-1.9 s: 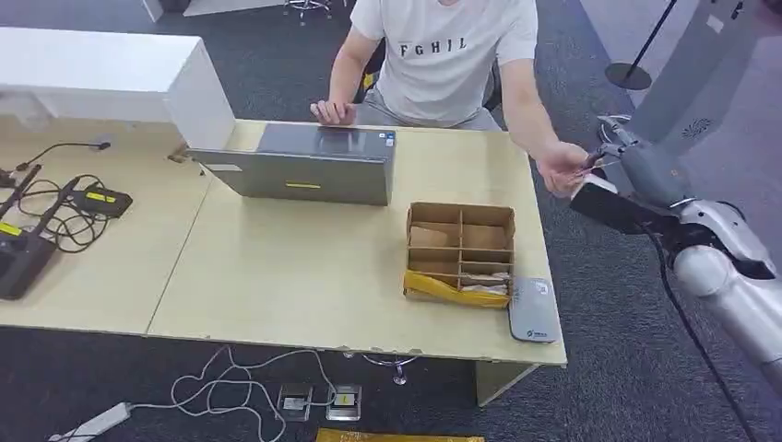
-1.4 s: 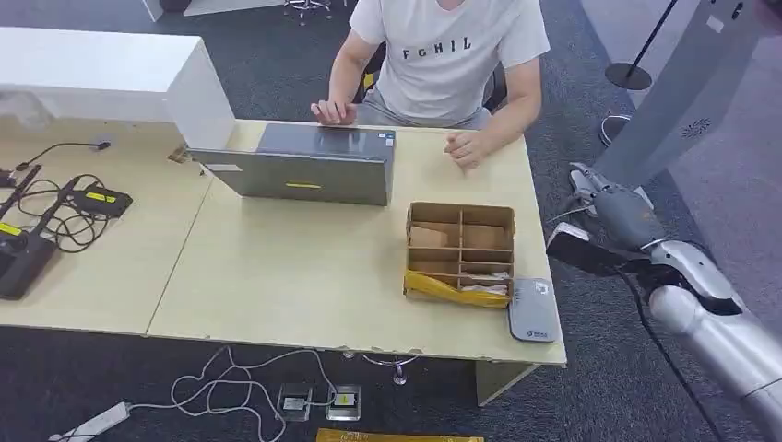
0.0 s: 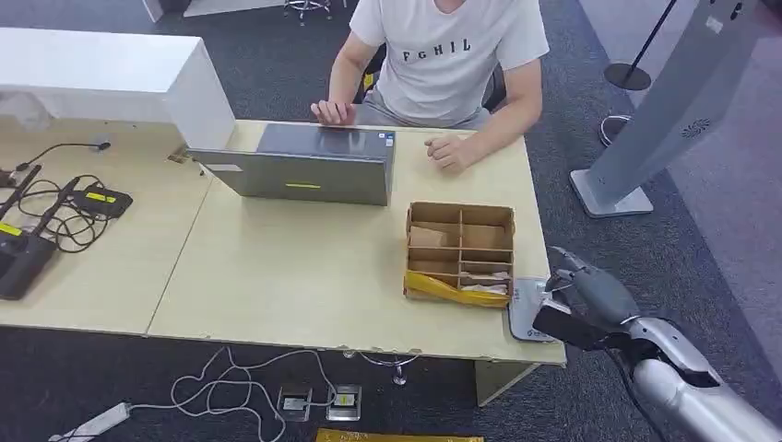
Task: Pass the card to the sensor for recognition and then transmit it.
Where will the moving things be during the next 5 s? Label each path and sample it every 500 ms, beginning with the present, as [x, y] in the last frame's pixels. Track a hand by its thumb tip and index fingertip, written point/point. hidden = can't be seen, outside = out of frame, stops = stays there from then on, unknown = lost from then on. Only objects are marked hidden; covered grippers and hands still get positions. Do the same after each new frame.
gold patterned card: [557, 288] [558, 299] [561, 306] [564, 308] [570, 304] [586, 281] [600, 235] [581, 207] [542, 195] [529, 192] [527, 189]
robot hand: [549, 292]/[556, 277] [547, 300]/[556, 287] [549, 306]/[560, 293] [554, 308]/[565, 294] [560, 305]/[570, 289] [575, 282]/[586, 267] [593, 236]/[605, 220] [576, 208]/[587, 191] [538, 199]/[545, 181] [523, 195]/[528, 179] [520, 193]/[525, 178]
human hand on the right: [426, 143]/[430, 154] [426, 143]/[429, 154] [425, 144]/[429, 154] [425, 144]/[429, 154] [426, 144]/[430, 154] [427, 143]/[431, 154] [428, 144]/[431, 154] [462, 156]/[466, 166] [519, 176]/[527, 186] stops

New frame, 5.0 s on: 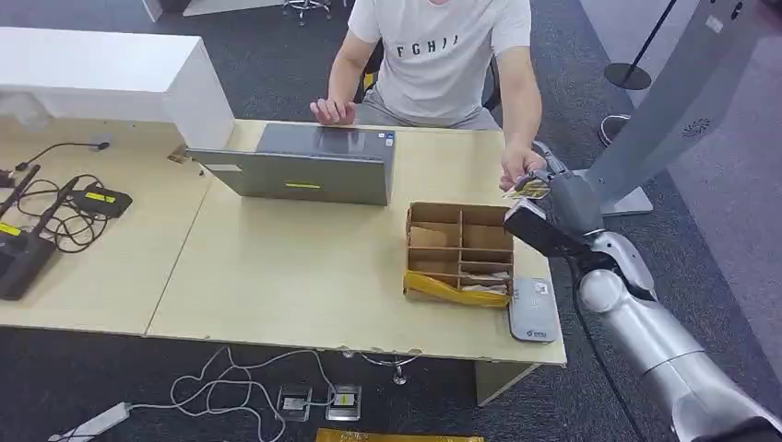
gold patterned card: [527, 189] [497, 166] [452, 141] [446, 151] [442, 151] [439, 150] stops
robot hand: [520, 193]/[525, 178] [522, 197]/[528, 163] [522, 198]/[533, 144] [527, 203]/[547, 153] [549, 228]/[575, 180] [562, 263]/[580, 205] [575, 297]/[585, 229] [538, 315]/[549, 242] [514, 310]/[527, 240] [504, 303]/[516, 234] [496, 298]/[506, 228]
human hand on the left: [351, 117]/[341, 121] [351, 117]/[341, 121] [351, 117]/[341, 121] [351, 117]/[341, 121] [352, 117]/[342, 121] [351, 117]/[341, 121] [350, 117]/[340, 121] [349, 117]/[340, 121] [349, 117]/[340, 121] [393, 114]/[392, 118] [448, 110]/[457, 115]
human hand on the right: [518, 181]/[529, 184] [498, 160]/[504, 166] [464, 138]/[464, 146] [452, 148]/[454, 155] [442, 145]/[444, 154] [433, 147]/[437, 155] [424, 148]/[429, 156] [426, 139]/[425, 152] [442, 147]/[446, 154] [454, 151]/[457, 157] [464, 154]/[464, 161]

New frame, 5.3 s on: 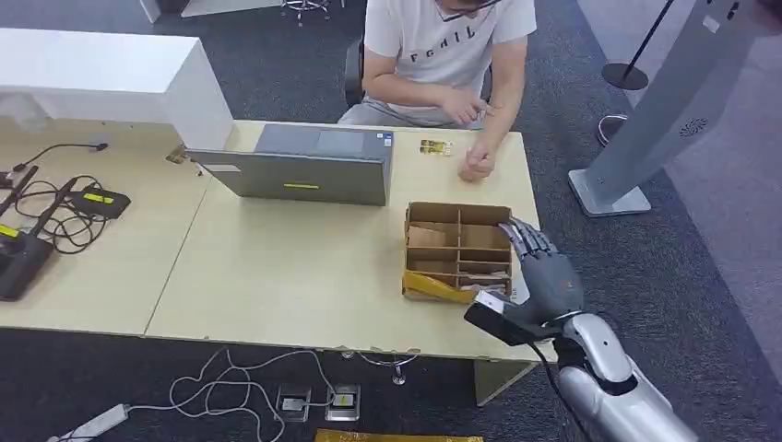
cardboard box with dividers: [459, 253] [459, 253] [459, 253] [459, 253] [459, 253] [460, 254] [460, 263] stops
small beige paper card: [485, 277] [485, 277] [485, 277] [485, 277] [485, 277] [484, 277] [481, 279] [483, 268] [508, 211] [542, 142] [542, 137]
robot hand: [491, 294]/[500, 225] [484, 297]/[494, 228] [479, 300]/[490, 234] [480, 302]/[491, 239] [479, 302]/[490, 246] [483, 296]/[488, 266] [476, 290]/[484, 269] [477, 274]/[484, 259] [508, 213]/[509, 198] [550, 144]/[549, 128] [563, 134]/[561, 118]
human hand on the left: [481, 107]/[496, 114] [428, 10]/[426, 0] outside outside outside outside outside outside outside [331, 106]/[321, 99] [330, 120]/[307, 111]
human hand on the right: [470, 156]/[468, 162] [464, 154]/[466, 160] [462, 154]/[463, 160] [462, 153]/[463, 160] [462, 153]/[463, 160] [462, 153]/[463, 160] [462, 153]/[463, 160] [461, 153]/[463, 160] [460, 152]/[463, 160] [458, 151]/[462, 159] [519, 100]/[558, 123]

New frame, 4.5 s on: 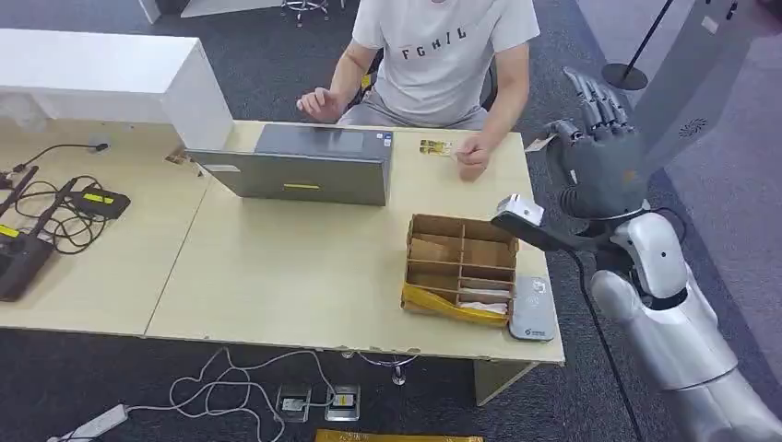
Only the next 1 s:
robot hand: [550, 144]/[549, 128] [563, 134]/[561, 118] [546, 144]/[545, 129]
human hand on the left: [331, 106]/[321, 99] [330, 120]/[307, 111] [331, 120]/[309, 111]
human hand on the right: [458, 151]/[462, 159] [519, 100]/[558, 123] [538, 128]/[558, 129]

